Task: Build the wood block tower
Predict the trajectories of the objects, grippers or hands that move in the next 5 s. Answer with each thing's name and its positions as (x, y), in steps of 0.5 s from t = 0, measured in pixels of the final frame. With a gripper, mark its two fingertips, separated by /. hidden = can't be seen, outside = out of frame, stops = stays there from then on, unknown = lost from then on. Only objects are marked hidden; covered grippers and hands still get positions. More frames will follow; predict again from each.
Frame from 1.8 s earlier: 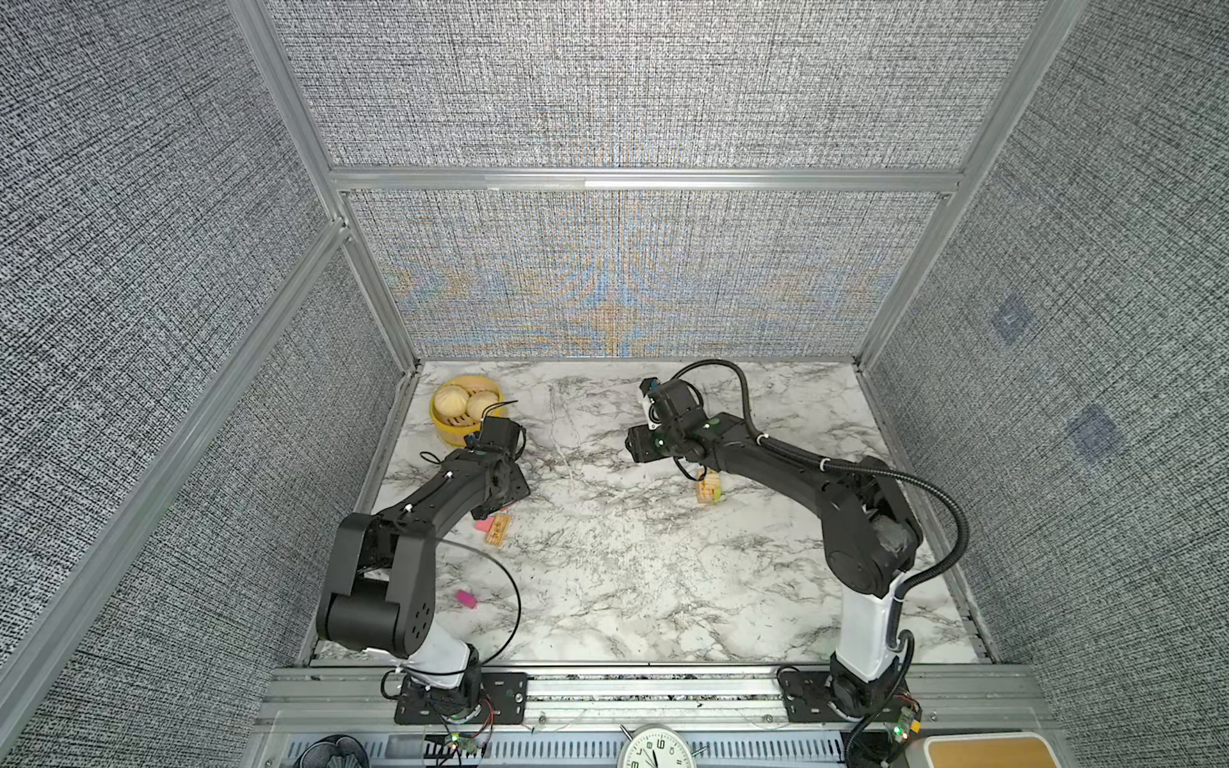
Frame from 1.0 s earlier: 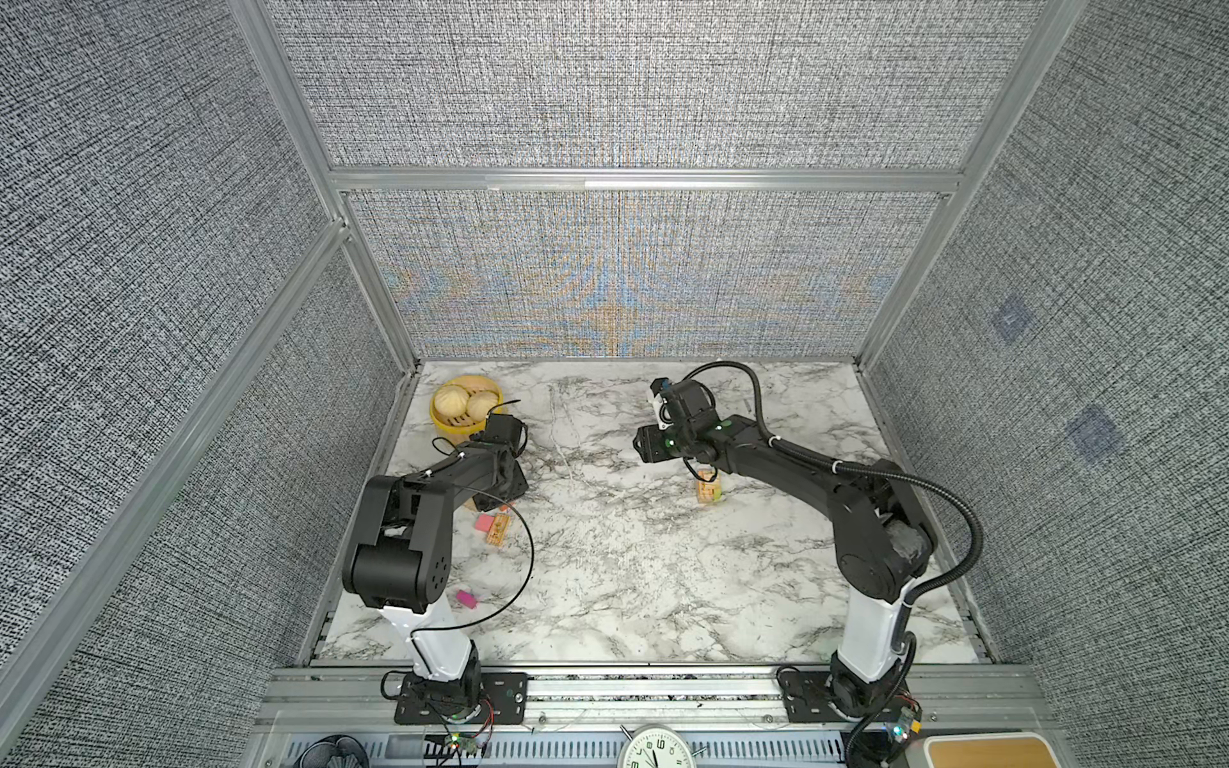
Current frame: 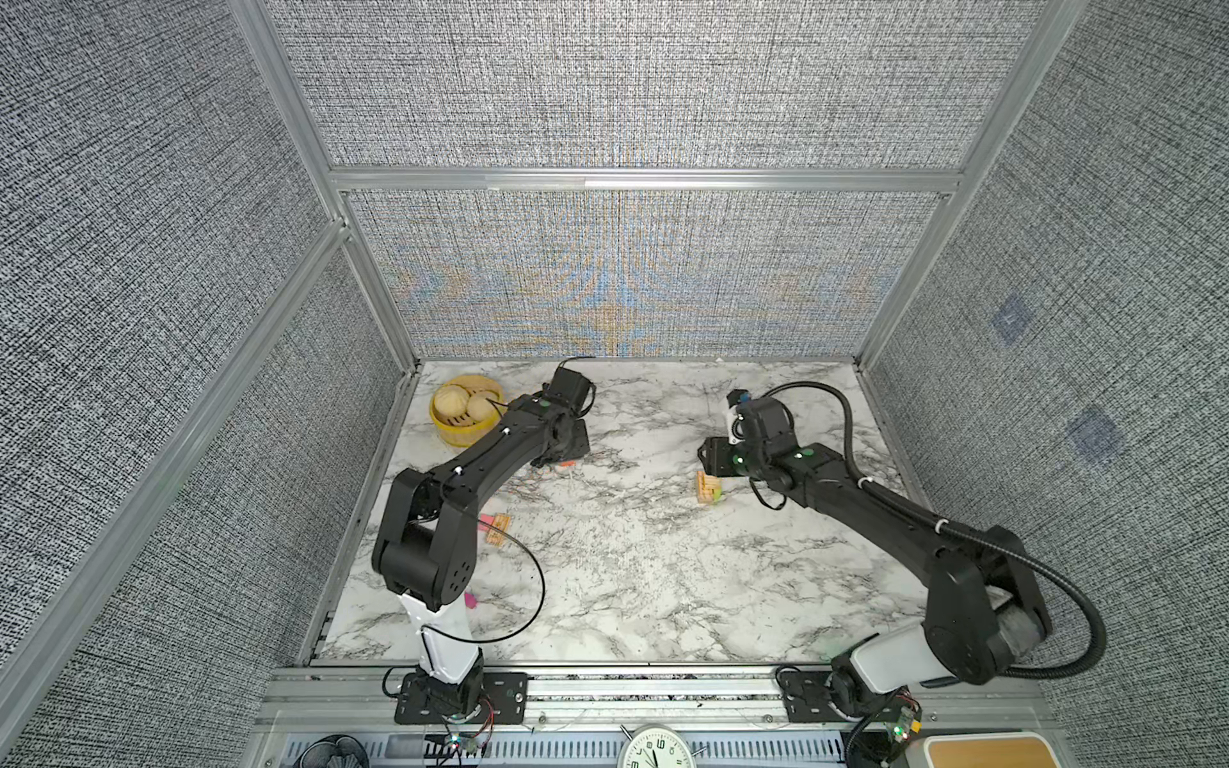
orange rectangular block: (568, 459) (647, 447) (699, 459) (709, 470) (712, 477) stops
robot's left gripper: (559, 451)/(574, 448) (639, 440)/(654, 440) (691, 451)/(705, 452) (703, 467)/(718, 469) (705, 470)/(719, 473) (705, 474)/(720, 477) (707, 477)/(722, 479) (703, 476)/(726, 481) (696, 467)/(728, 473) (595, 453)/(637, 452) (504, 495)/(546, 482)
robot's right gripper: (700, 452)/(727, 452) (751, 491)/(777, 500) (759, 489)/(783, 501) (760, 488)/(784, 501) (760, 488)/(784, 501) (759, 489)/(783, 501) (757, 490)/(781, 502) (757, 490)/(781, 502) (758, 488)/(782, 500) (715, 459)/(741, 463) (611, 437)/(633, 431)

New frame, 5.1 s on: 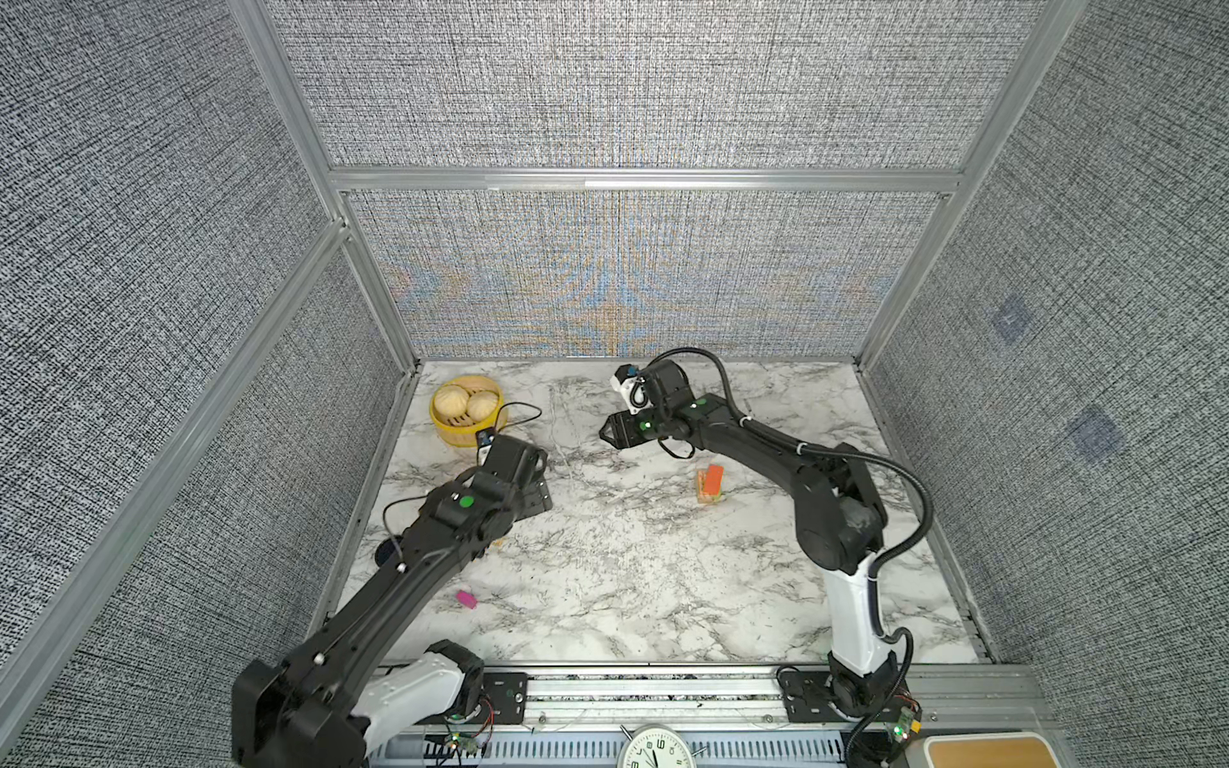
red cube: hidden (497, 468) (497, 468) (497, 468) (495, 470) (490, 474) (488, 476) (488, 476) (502, 479) (541, 481) (600, 487)
robot's left gripper: (495, 502)/(538, 487) (449, 544)/(492, 522) (450, 547)/(492, 526) (451, 540)/(493, 519) (441, 538)/(484, 517) (436, 540)/(480, 520) (431, 548)/(475, 527) (430, 552)/(474, 531) (430, 547)/(475, 526) (455, 526)/(498, 509) (525, 487)/(560, 477)
robot's right gripper: (600, 434)/(621, 427) (530, 444)/(547, 436) (504, 451)/(522, 449) (492, 457)/(511, 456) (482, 462)/(501, 458) (476, 480)/(495, 471) (478, 483)/(494, 473) (485, 481)/(495, 475) (492, 482)/(502, 476) (533, 480)/(542, 474) (600, 491)/(610, 486)

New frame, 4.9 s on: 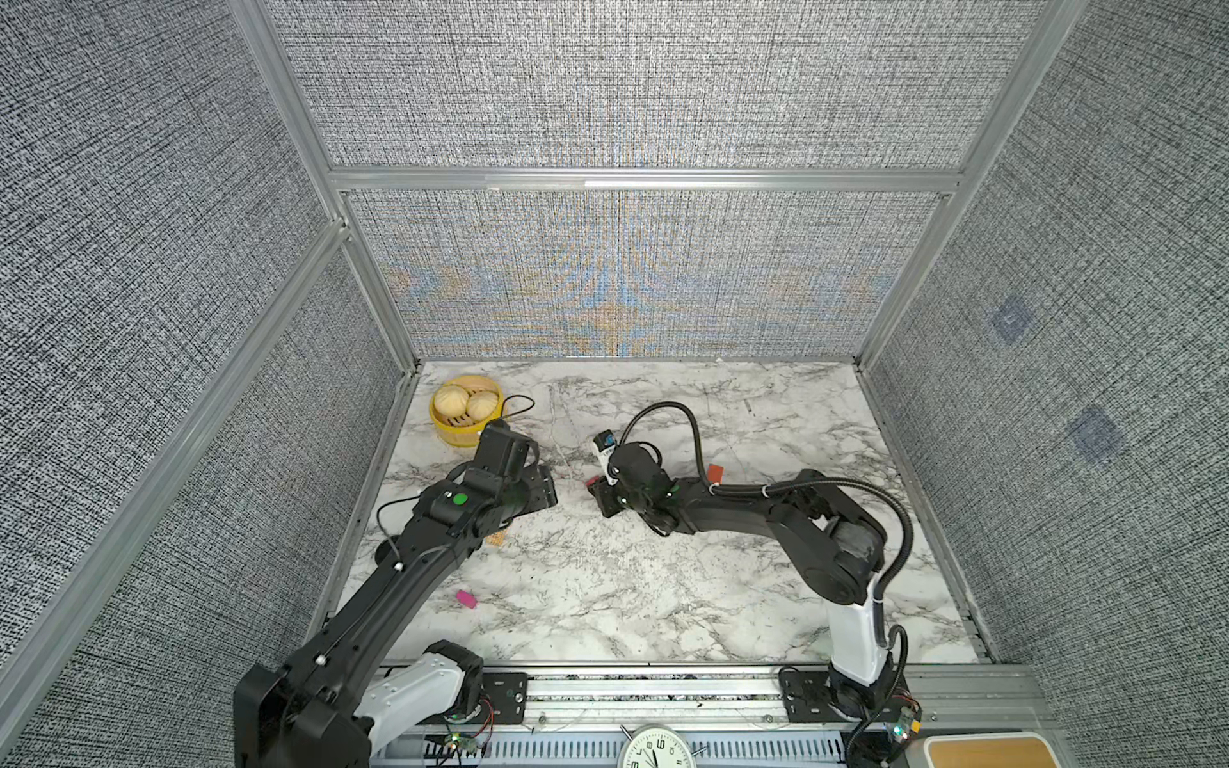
red cube: (593, 484) (647, 507) hidden hidden hidden hidden hidden hidden hidden hidden hidden
robot's left gripper: (515, 492)/(552, 482) (563, 463)/(595, 454) (571, 450)/(603, 441) (568, 454)/(600, 446) (563, 456)/(595, 448) (560, 458)/(592, 450) (557, 462)/(590, 453) (560, 462)/(593, 454) (578, 449)/(609, 441) stops
robot's right gripper: (591, 486)/(601, 481) (641, 511)/(653, 506) (646, 526)/(666, 516) (644, 519)/(663, 510) (643, 529)/(661, 519) (645, 527)/(659, 519) (647, 527)/(658, 521) (657, 501)/(669, 496) (699, 477)/(712, 475) stops

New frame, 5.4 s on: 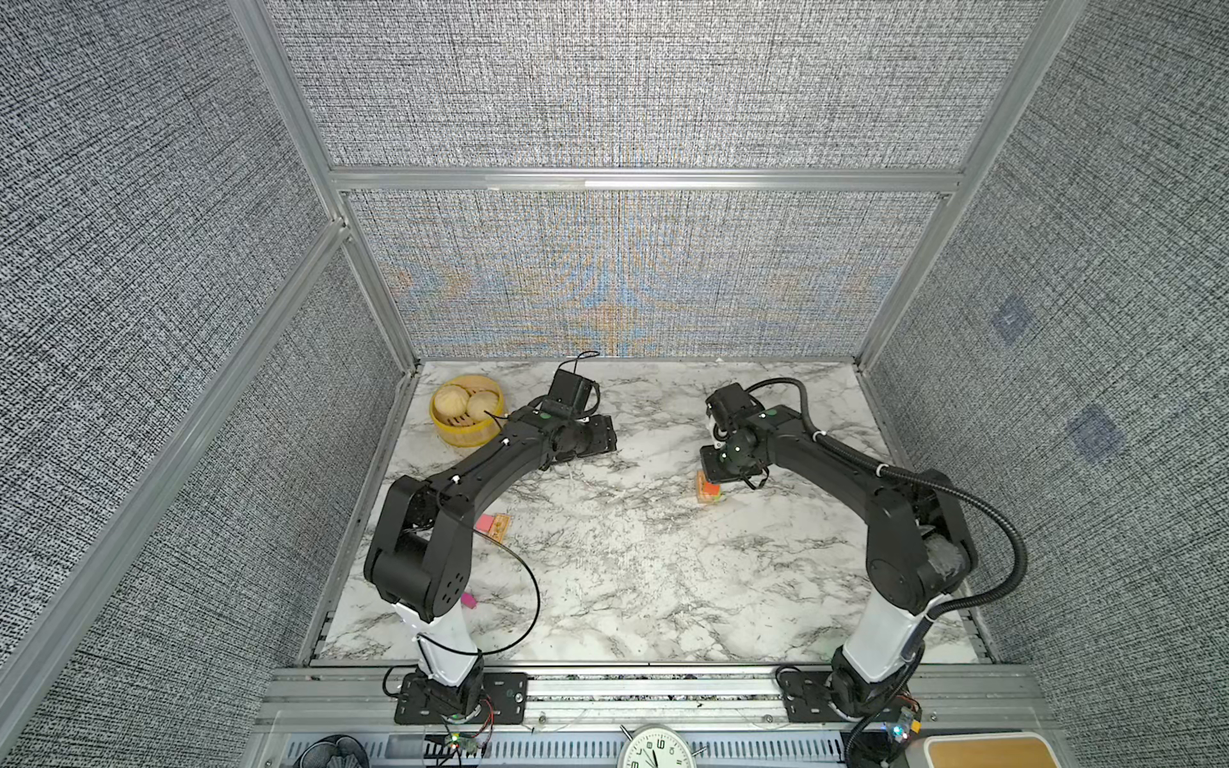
robot's left gripper: (585, 445)/(616, 438) (586, 446)/(617, 439) (587, 447)/(618, 441) (580, 445)/(611, 439) (534, 475)/(566, 465) (494, 523)/(527, 509) (486, 543)/(515, 530) (478, 543)/(511, 527) (482, 539)/(509, 526) (494, 532)/(512, 523) (502, 529)/(515, 523)
robot's right gripper: (709, 475)/(722, 473) (708, 475)/(720, 473) (705, 475)/(722, 473) (705, 469)/(726, 466) (666, 441)/(685, 438) (627, 435)/(643, 430) stops

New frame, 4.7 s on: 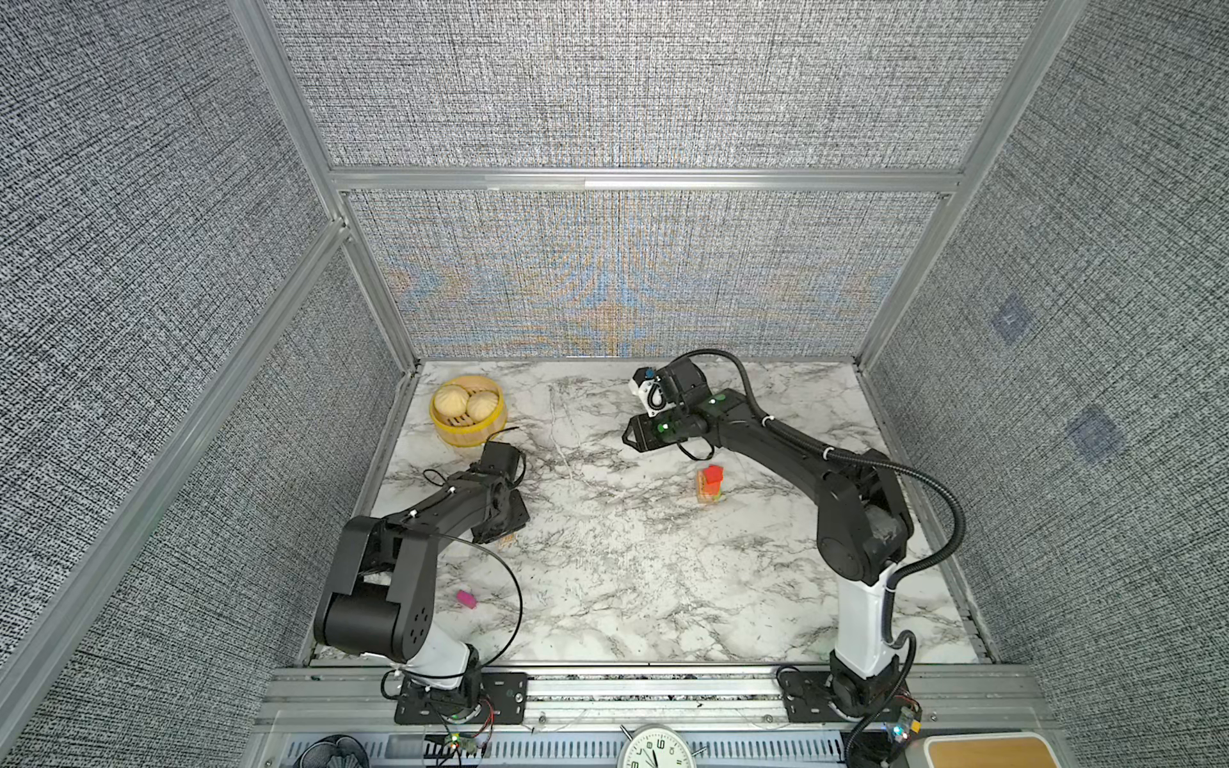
patterned wooden plank block: (505, 528) (515, 524) hidden hidden hidden hidden hidden (714, 467) stops
robot's left gripper: (498, 531)/(515, 524) (507, 524)/(521, 519) (536, 488)/(551, 485) (604, 450)/(618, 450) (658, 440)/(672, 443) (699, 453)/(713, 458) (712, 462)/(726, 467) (709, 462)/(723, 468) stops
robot's right gripper: (624, 439)/(641, 435) (625, 441)/(642, 437) (655, 445)/(679, 441) (712, 463)/(756, 461) (751, 485)/(798, 491) (769, 483)/(816, 497) stops

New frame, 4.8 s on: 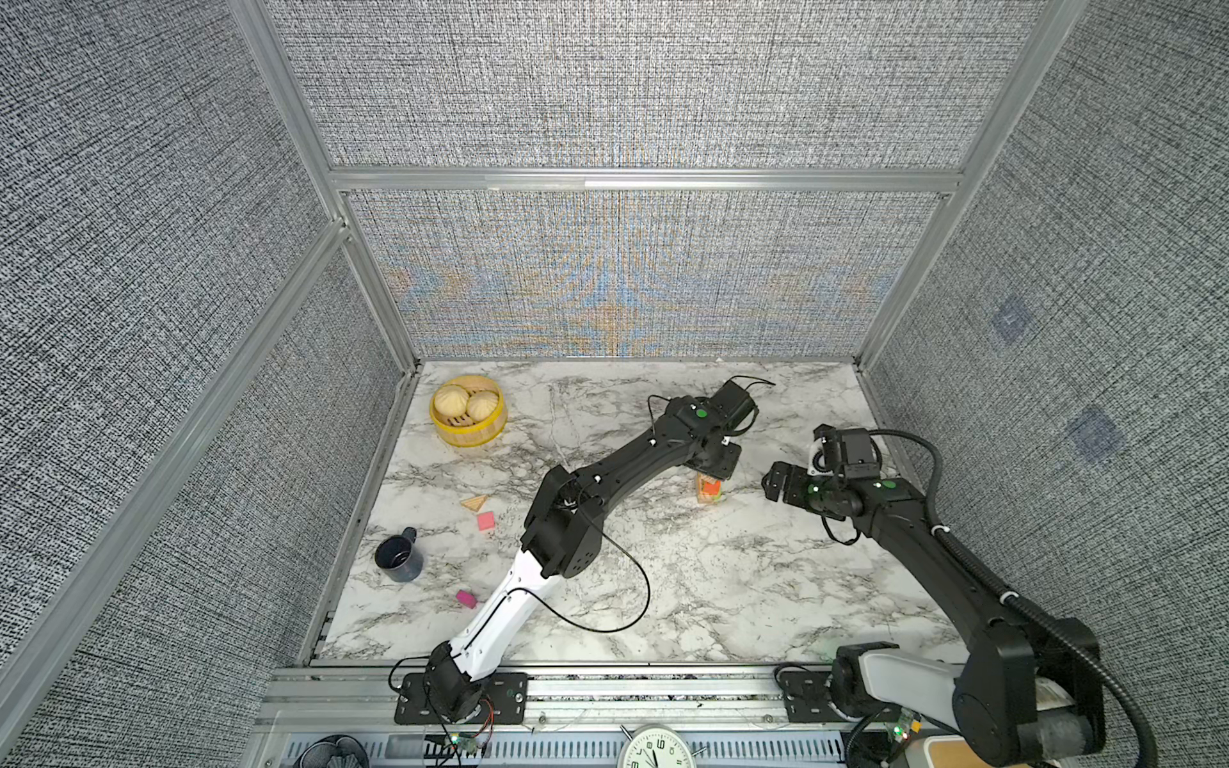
robot's left gripper: (707, 462)/(724, 469) (685, 444)/(724, 460) (578, 449)/(626, 453) (486, 483)/(539, 472) (423, 515)/(479, 492) (410, 522)/(468, 496) (421, 520)/(478, 497) (425, 514)/(482, 491) stops
robot's right gripper: (764, 482)/(809, 496) (768, 479)/(813, 489) (714, 464)/(751, 463) (602, 448)/(633, 438) (515, 473)/(543, 458) (470, 516)/(497, 496) (469, 530)/(495, 508) (468, 526)/(490, 508) (478, 524)/(493, 511) (487, 522)/(496, 514) (494, 521)/(502, 514)

